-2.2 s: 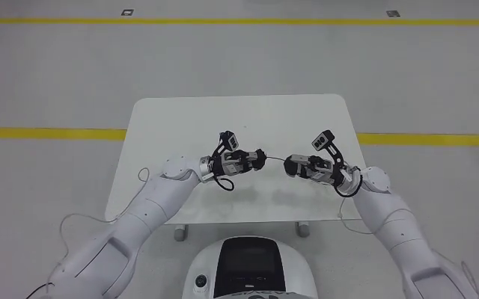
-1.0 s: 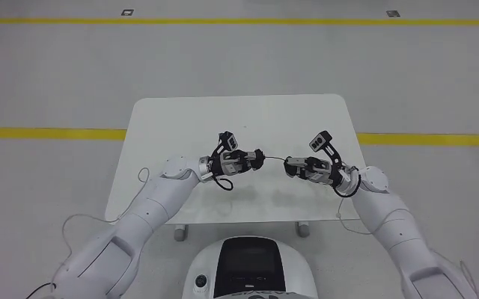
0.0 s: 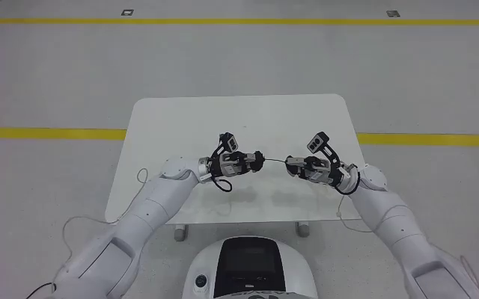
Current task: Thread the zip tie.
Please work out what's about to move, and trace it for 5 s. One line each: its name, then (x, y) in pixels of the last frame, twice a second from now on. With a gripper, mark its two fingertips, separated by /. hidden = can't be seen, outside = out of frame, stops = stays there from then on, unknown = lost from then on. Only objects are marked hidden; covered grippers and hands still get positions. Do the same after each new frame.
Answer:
black zip tie: (274, 160) (274, 160) (274, 161) (274, 162) (273, 163) (274, 163) (275, 162) (273, 163) (269, 165) stops
robot's left gripper: (264, 159)/(264, 158) (264, 159)/(263, 158) (262, 172)/(254, 145) (271, 184)/(271, 155) (274, 184)/(276, 156) (277, 181)/(280, 153) (276, 178)/(281, 150) (277, 178)/(282, 151) (273, 177)/(280, 153) (277, 170)/(280, 162) (278, 168)/(279, 165)
robot's right gripper: (285, 161)/(284, 162) (286, 161)/(285, 162) (287, 160)/(287, 160) (286, 162)/(286, 162) (284, 162)/(284, 163) (286, 161)/(286, 161) (287, 162)/(286, 163) (286, 161)/(286, 162) (282, 164)/(282, 164) (279, 168)/(278, 169) (278, 169)/(278, 169)

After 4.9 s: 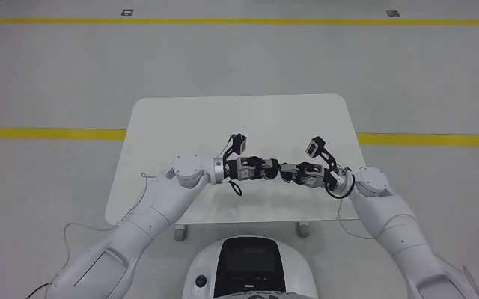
robot's left gripper: (278, 168)/(279, 164) (279, 169)/(279, 168) (279, 168)/(279, 168) (277, 168)/(278, 168) (277, 170)/(277, 170) (277, 169)/(278, 169) (274, 167)/(274, 167) (271, 162)/(271, 162) stops
robot's right gripper: (278, 169)/(278, 169) (279, 168)/(278, 168) (278, 168)/(278, 168) (282, 160)/(279, 167) (294, 147)/(280, 175) (294, 147)/(280, 175) (294, 147)/(280, 175) (297, 144)/(288, 167) (298, 168)/(319, 181) (294, 167)/(325, 174) (294, 170)/(327, 175)

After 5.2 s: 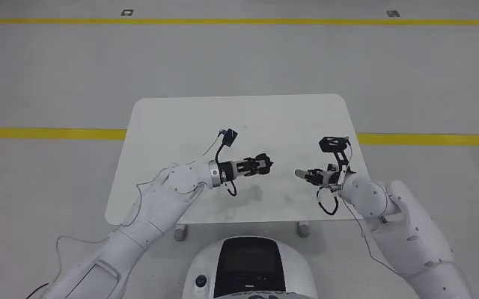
robot's right gripper: (293, 172)/(328, 172) (295, 170)/(332, 165) (296, 174)/(334, 168) (295, 171)/(333, 165) (301, 175)/(339, 169) (304, 177)/(342, 170) (305, 180)/(343, 174) (306, 180)/(343, 173) (310, 179)/(346, 172) (317, 178)/(335, 174) (320, 178)/(330, 176)

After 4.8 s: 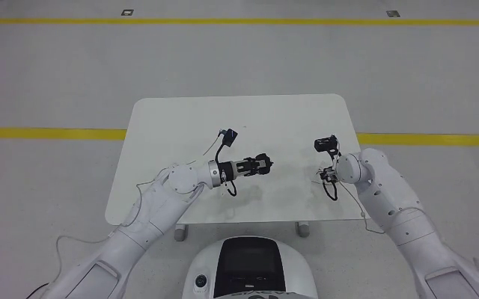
black zip tie: (321, 178) (321, 178) (321, 178) (321, 178) (321, 178) (322, 177) (324, 175) (326, 168) (323, 161) (318, 147) (317, 135)
robot's right gripper: (320, 177)/(330, 175) (320, 179)/(327, 177) (321, 179)/(326, 178) (320, 178)/(324, 178) (321, 178)/(324, 177) (322, 178)/(324, 177) (325, 174)/(326, 174) (325, 167)/(326, 167) (323, 164)/(323, 164) (315, 142)/(315, 142) (315, 133)/(315, 133)

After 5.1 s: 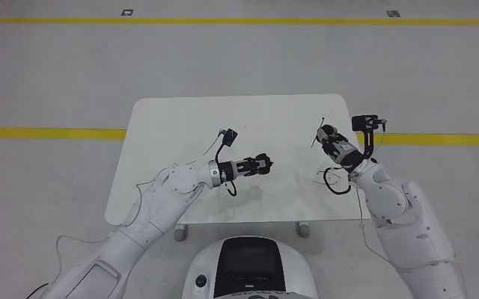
black zip tie: (317, 132) (324, 124) (320, 123) (307, 129) (293, 141) (296, 162) (298, 170) (295, 164) (288, 164) (287, 156) (286, 153)
robot's right gripper: (316, 130)/(316, 130) (325, 119)/(325, 119) (324, 119)/(324, 119) (299, 131)/(299, 130) (287, 143)/(287, 143) (293, 160)/(294, 160) (296, 168)/(297, 168) (293, 162)/(293, 162) (286, 162)/(286, 162) (285, 154)/(286, 154) (286, 151)/(286, 151)

